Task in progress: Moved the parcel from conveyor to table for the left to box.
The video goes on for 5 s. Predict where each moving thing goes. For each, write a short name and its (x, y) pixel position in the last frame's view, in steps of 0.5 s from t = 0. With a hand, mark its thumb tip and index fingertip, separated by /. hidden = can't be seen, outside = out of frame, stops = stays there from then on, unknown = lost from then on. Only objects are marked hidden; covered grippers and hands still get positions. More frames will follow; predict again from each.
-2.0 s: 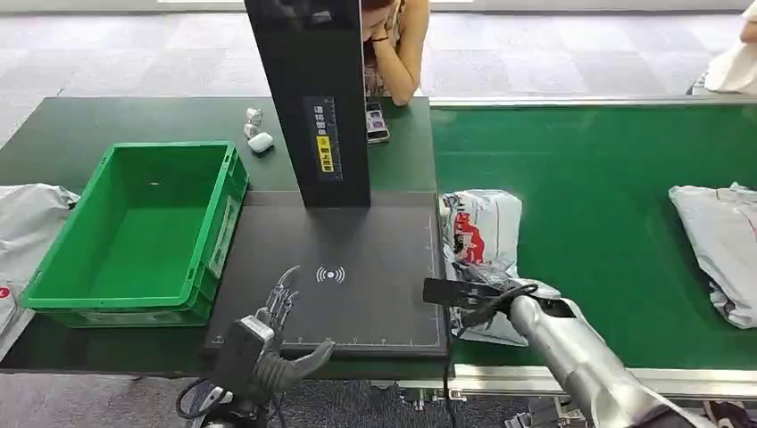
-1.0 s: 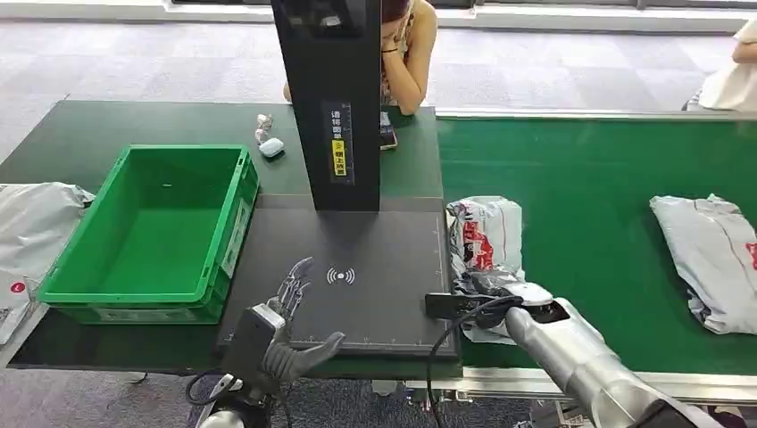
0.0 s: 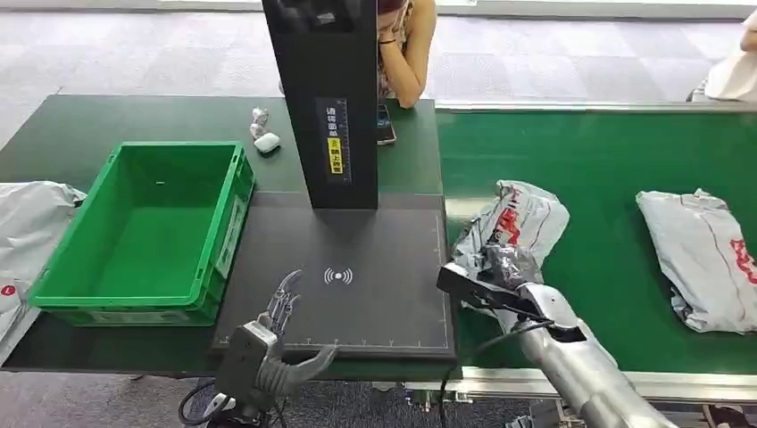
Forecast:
crumpled white parcel with red print: (509, 246) (522, 184) (381, 266) (364, 269) (350, 272) (350, 270) (350, 268) (352, 266) (356, 265) (360, 263) (346, 265)
flat white parcel with red print: (704, 260) (695, 259) (686, 259) (677, 258) (669, 258) (659, 258) (649, 258) (639, 258) (627, 257) (615, 257) (606, 257)
left robot hand: (335, 348)/(300, 271) (334, 342)/(295, 267) (332, 345)/(296, 270) (332, 344)/(296, 266) (336, 343)/(306, 266) (355, 341)/(351, 277) (373, 339)/(395, 288) (384, 337)/(420, 297) (382, 335)/(413, 303) (381, 333)/(406, 310) (385, 307)/(384, 277)
right robot hand: (484, 257)/(492, 242) (520, 202)/(519, 183) (386, 291)/(381, 255) (372, 288)/(382, 229) (367, 283)/(388, 207) (398, 276)/(415, 204) (430, 268)/(442, 200) (450, 265)/(460, 197) (453, 267)/(463, 197) stops

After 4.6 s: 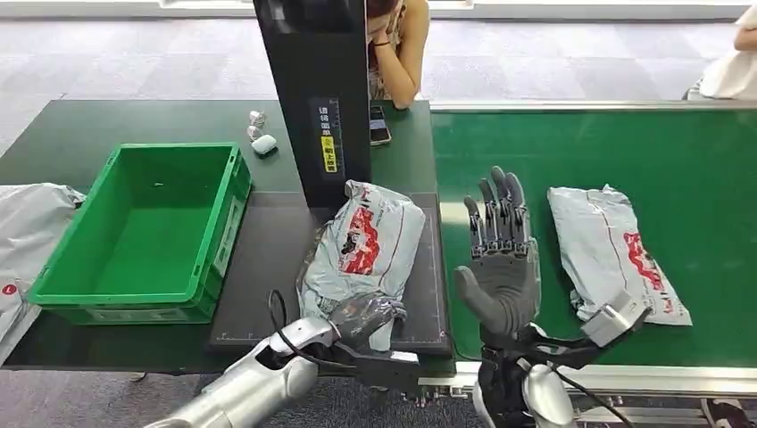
crumpled white parcel with red print: (361, 262) (342, 266) (342, 268) (342, 269) (342, 269) (342, 270) (343, 273) (342, 272) (330, 249) (270, 208) (211, 166)
flat white parcel with red print: (613, 257) (604, 257) (595, 255) (583, 255) (571, 255) (560, 255) (550, 255) (541, 255) (531, 255) (521, 255) (510, 254)
white parcel with red dot: hidden hidden hidden hidden hidden hidden hidden hidden (753, 206) (751, 219) (748, 231)
left robot hand: (381, 332)/(405, 311) (386, 300)/(378, 268) (350, 242)/(328, 216) (343, 261)/(336, 230) (336, 279)/(344, 244) (331, 292)/(351, 256) (334, 297)/(352, 270) (341, 289)/(350, 275) (332, 261)/(341, 247) (279, 219)/(279, 199) (225, 177)/(217, 152)
right robot hand: (458, 270)/(467, 197) (455, 271)/(464, 202) (460, 274)/(471, 208) (465, 277)/(474, 209) (469, 280)/(478, 209) (474, 281)/(482, 208) (479, 282)/(487, 207) (486, 286)/(495, 208) (493, 291)/(505, 211) (488, 287)/(498, 207) (483, 283)/(491, 204)

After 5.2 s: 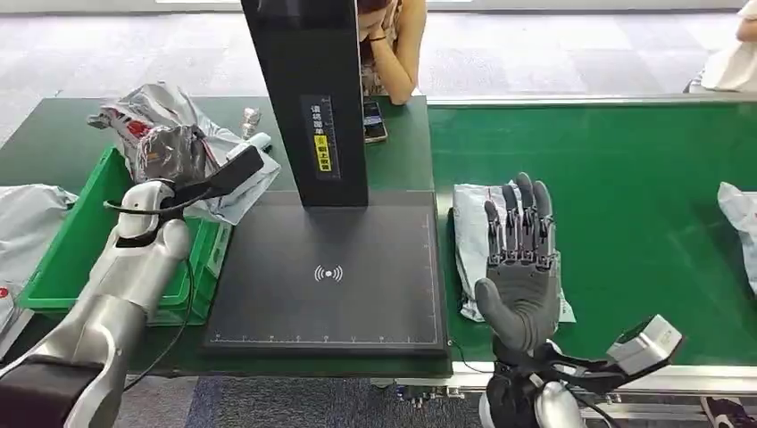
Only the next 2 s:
crumpled white parcel with red print: (187, 149) (164, 182) (127, 205) (134, 209) (135, 209)
flat white parcel with red print: (506, 254) (496, 254) (488, 253) stops
white parcel with red dot: (748, 236) (744, 244) (740, 250) (736, 256) (732, 259)
left robot hand: (203, 160)/(192, 132) (189, 185)/(173, 162) (150, 208)/(135, 184) (163, 221)/(133, 184) (181, 265)/(65, 205)
right robot hand: (481, 281)/(488, 202) (483, 279)/(489, 200) (483, 279)/(491, 200) (482, 275)/(494, 202) (474, 286)/(499, 226)

